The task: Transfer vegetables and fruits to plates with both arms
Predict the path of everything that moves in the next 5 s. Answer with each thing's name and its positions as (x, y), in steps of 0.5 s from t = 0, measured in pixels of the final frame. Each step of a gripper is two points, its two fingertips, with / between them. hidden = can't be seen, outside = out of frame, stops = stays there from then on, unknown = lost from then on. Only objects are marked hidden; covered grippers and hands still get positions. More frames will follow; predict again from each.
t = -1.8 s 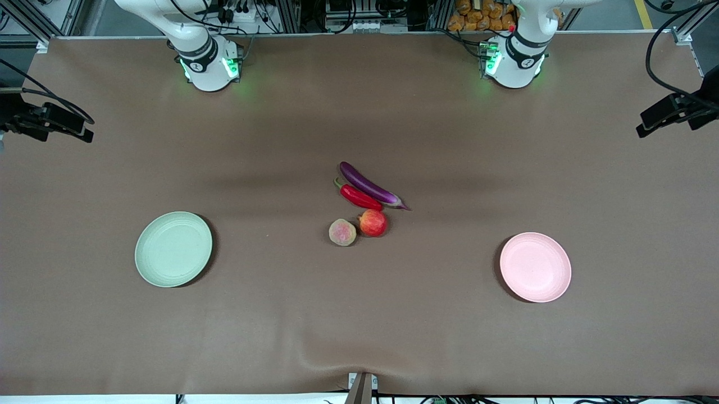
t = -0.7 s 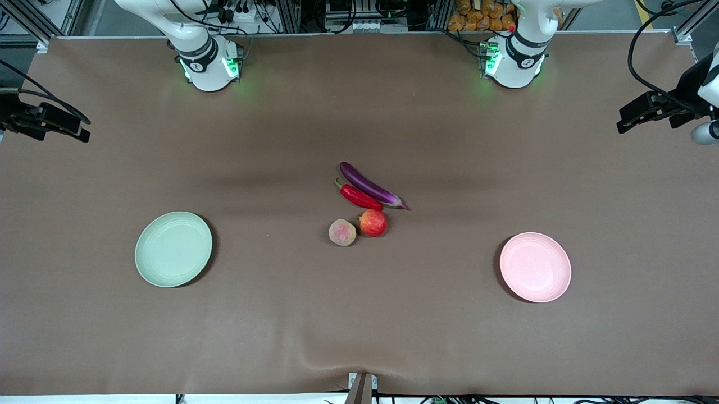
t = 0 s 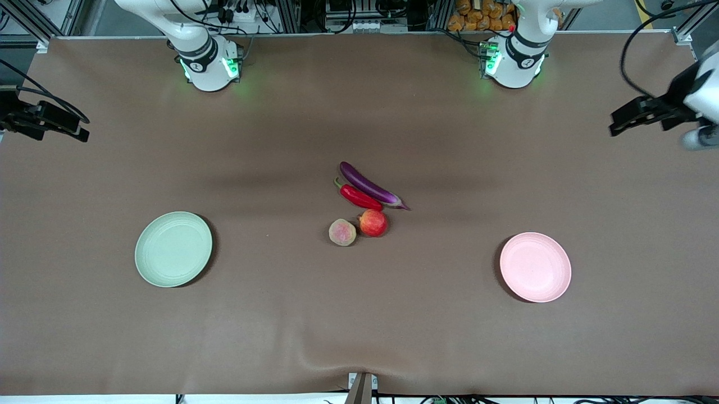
purple eggplant: (372, 186) (372, 186) (372, 186) (372, 186) (372, 186) (372, 186) (376, 186) (399, 195) (448, 214) (503, 235) (539, 249)
pale pink-green peach: (343, 232) (343, 232) (343, 232) (343, 232) (343, 232) (343, 232) (343, 232) (343, 232) (318, 234) (288, 236) (232, 230)
robot's left gripper: (611, 133)/(658, 127) (514, 158)/(556, 150) (404, 172)/(434, 155) (387, 187)/(409, 166) (394, 204)/(411, 181) (393, 207)/(407, 184) (391, 206)/(400, 192) (410, 219)/(416, 210) (492, 247)/(500, 240) (542, 276)/(550, 269) (553, 278)/(561, 273)
robot's right gripper: (46, 136)/(86, 138) (84, 172)/(122, 172) (147, 221)/(182, 218) (217, 229)/(242, 240) (247, 232)/(257, 262) (279, 231)/(286, 264) (325, 222)/(333, 251) (331, 222)/(338, 250) (342, 217)/(351, 243) (326, 224)/(334, 247) (225, 218)/(241, 238)

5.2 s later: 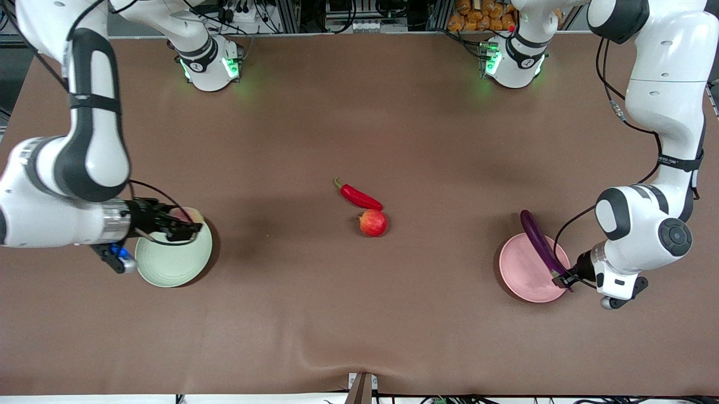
red chili pepper: (358, 196) (358, 196) (358, 196) (358, 196) (358, 196) (358, 196) (358, 196) (369, 186) (425, 211) (483, 237) (519, 251)
pale pink-green peach: (187, 221) (153, 213) (139, 228) (148, 249) (158, 270) (184, 263) stops
robot's left gripper: (556, 284)/(566, 276) (513, 278)/(533, 258) (398, 230)/(414, 203) (358, 204)/(371, 178) (348, 195)/(360, 170) (348, 198)/(360, 175) (348, 200)/(358, 179) (355, 190)/(360, 182) (397, 197)/(403, 188) (463, 233)/(471, 226) (512, 248)/(521, 242)
robot's right gripper: (177, 210)/(197, 226) (147, 205)/(171, 213) (129, 223)/(153, 224) (127, 239)/(152, 235) (141, 239)/(168, 234) (186, 229)/(214, 235) (235, 224)/(254, 246) (256, 233)/(263, 264) (295, 231)/(302, 263) (344, 214)/(355, 242) (358, 206)/(371, 231)

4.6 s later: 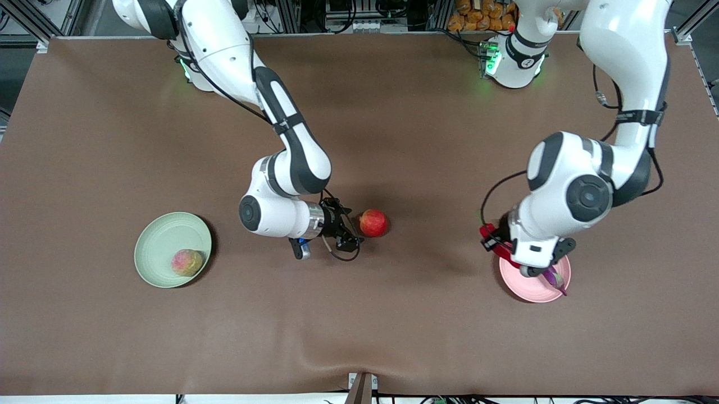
red chili pepper: (500, 245) (527, 254) (554, 262) (567, 266) (567, 269) (557, 274) (530, 280) stops
red pomegranate: (373, 223) (373, 222) (372, 221) (324, 227) (243, 234) (159, 235) (152, 243) (158, 248) (155, 244) stops
robot's left gripper: (485, 241)/(494, 234) (521, 250)/(530, 244) (548, 257)/(558, 253) (561, 259)/(570, 254) (554, 260)/(563, 255) (545, 268)/(554, 264) (512, 273)/(523, 269) (526, 283)/(554, 271) (555, 278)/(588, 264) (584, 258)/(620, 243) (593, 192)/(639, 183)
robot's right gripper: (350, 212)/(361, 239) (361, 204)/(374, 229) (370, 208)/(381, 229) (345, 221)/(356, 243) (231, 224)/(252, 240) (151, 233)/(172, 237) (144, 240)/(164, 239) (123, 247)/(149, 245) (100, 221)/(134, 219) (79, 206)/(113, 205) (60, 176)/(95, 175)

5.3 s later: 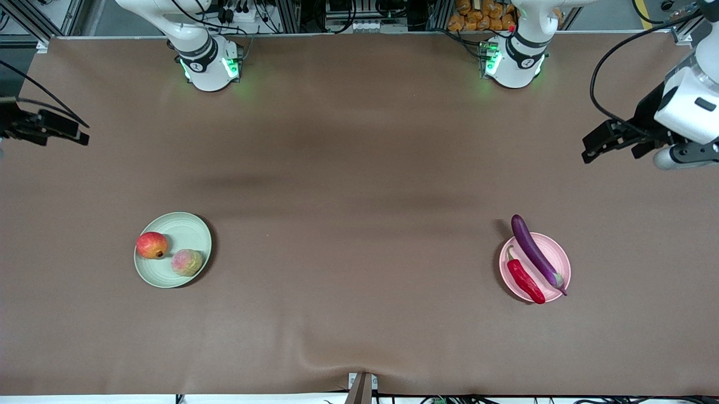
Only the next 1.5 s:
robot's left gripper: (586, 160)/(631, 155) (606, 148)/(652, 144) (625, 130)/(673, 125) (635, 126)/(682, 120)

